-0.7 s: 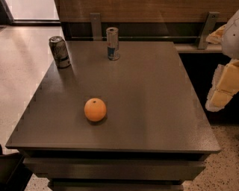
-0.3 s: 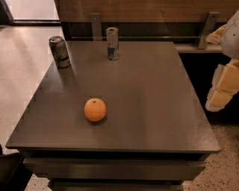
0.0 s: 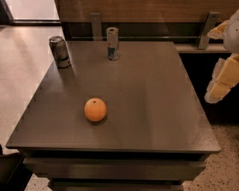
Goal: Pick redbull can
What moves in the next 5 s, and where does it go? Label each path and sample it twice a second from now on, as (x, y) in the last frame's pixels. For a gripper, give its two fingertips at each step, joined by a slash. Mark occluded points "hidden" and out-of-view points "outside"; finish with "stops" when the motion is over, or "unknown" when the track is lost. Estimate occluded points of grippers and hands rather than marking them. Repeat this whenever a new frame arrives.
robot gripper: (209, 100)/(209, 35) (199, 85)/(207, 28) (182, 74)/(198, 24) (162, 65)/(186, 21) (152, 62)/(178, 21) (144, 62)/(171, 24) (133, 61)/(161, 26) (125, 60)/(153, 29) (123, 57)/(150, 29) (119, 53)/(145, 28) (114, 51)/(139, 27)

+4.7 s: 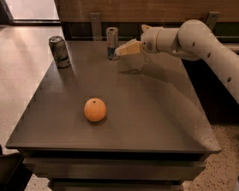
slim silver and blue Red Bull can: (113, 44) (113, 44) (113, 44) (113, 44) (113, 44) (112, 44) (111, 44) (110, 45) (108, 43) (107, 41) (107, 34)
robot gripper: (117, 52)/(143, 26) (113, 51)/(138, 27) (109, 50)/(133, 28) (105, 50)/(128, 29) (101, 49)/(122, 31) (99, 48)/(116, 33) (100, 46)/(114, 35) (101, 44)/(111, 36) (100, 42)/(109, 35) (99, 39)/(108, 32) (99, 33)/(108, 25)

